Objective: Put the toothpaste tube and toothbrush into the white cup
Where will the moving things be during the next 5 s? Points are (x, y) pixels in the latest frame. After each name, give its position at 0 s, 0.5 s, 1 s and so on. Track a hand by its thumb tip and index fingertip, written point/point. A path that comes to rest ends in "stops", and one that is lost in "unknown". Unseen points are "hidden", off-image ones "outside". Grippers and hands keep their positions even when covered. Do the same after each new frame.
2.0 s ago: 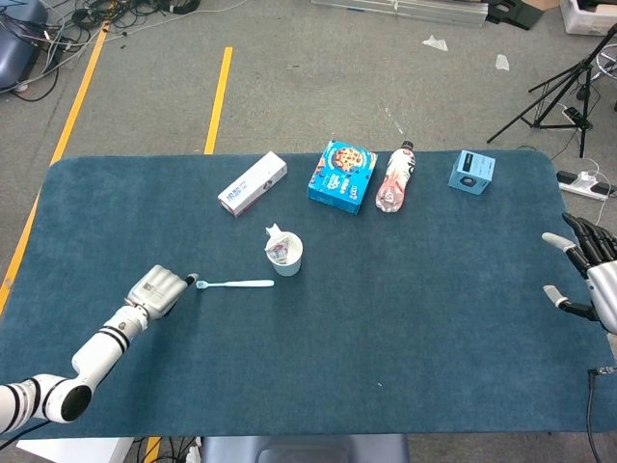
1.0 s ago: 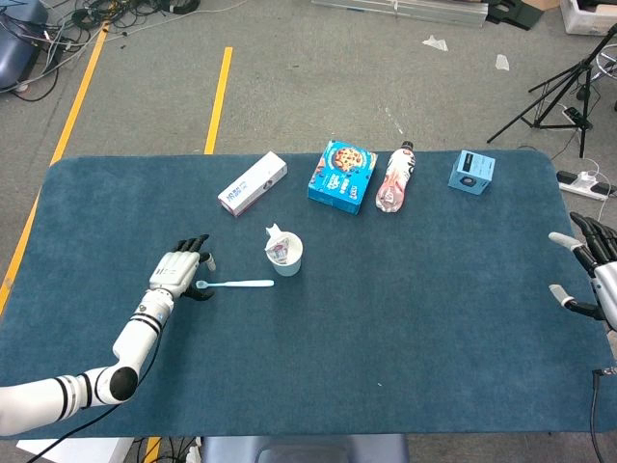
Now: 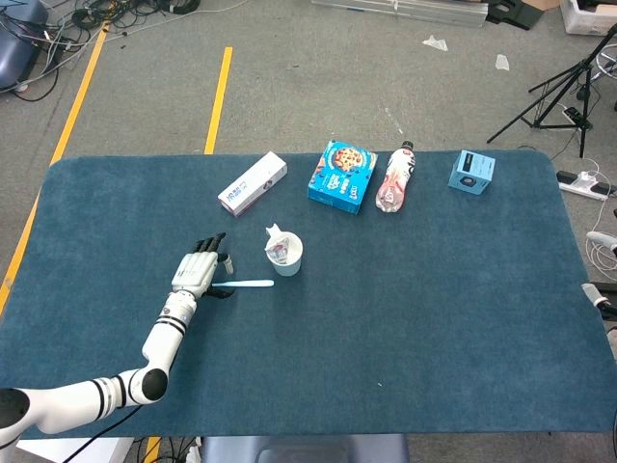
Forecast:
light blue toothbrush: (235, 284) (235, 284) (235, 284) (232, 283) (224, 283) (208, 289) (189, 294) (183, 306) (191, 323) (184, 297) (189, 274)
left robot hand: (234, 289)/(230, 273) (239, 288)/(233, 275) (239, 288)/(231, 278) (235, 288)/(226, 279) (226, 288)/(219, 281) (210, 295)/(203, 288) (191, 299)/(183, 293) (185, 310)/(178, 304) (194, 327)/(187, 320) (187, 302)/(179, 295) (191, 279)/(182, 272)
right robot hand: (584, 285)/(588, 234) (586, 286)/(590, 235) (583, 286)/(587, 236) (582, 287)/(585, 237) (580, 287)/(583, 237) (576, 287)/(579, 237) (568, 287)/(570, 237) (564, 287)/(565, 238) (563, 288)/(563, 240) stops

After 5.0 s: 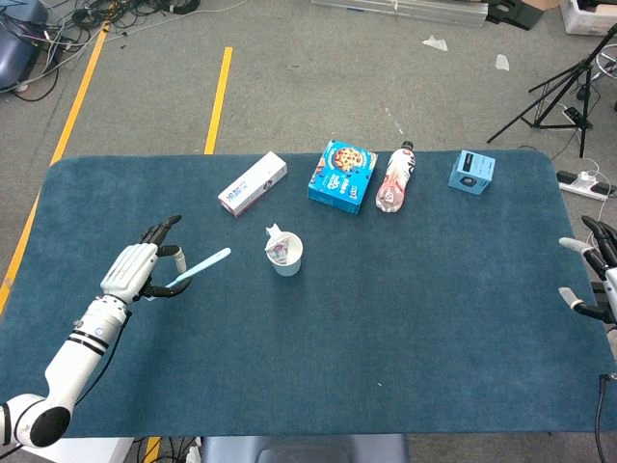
light blue toothbrush: (189, 274) (199, 247) (216, 234) (231, 232) (243, 232) (249, 230) (255, 231) (260, 232) (270, 236) (283, 235) (283, 235)
left robot hand: (191, 279)/(182, 272) (200, 252)/(193, 245) (216, 239)/(210, 231) (231, 237)/(227, 230) (245, 237)/(241, 229) (252, 236)/(250, 227) (258, 238)/(259, 229) (263, 239)/(265, 230) (268, 241)/(272, 231) (268, 246)/(283, 226) (261, 245)/(287, 216)
right robot hand: (560, 288)/(560, 240) (567, 288)/(567, 239) (575, 289)/(577, 240) (574, 290)/(576, 241) (577, 292)/(578, 243) (578, 293)/(581, 244) (578, 293)/(581, 245) (578, 294)/(581, 246) (578, 294)/(580, 247) stops

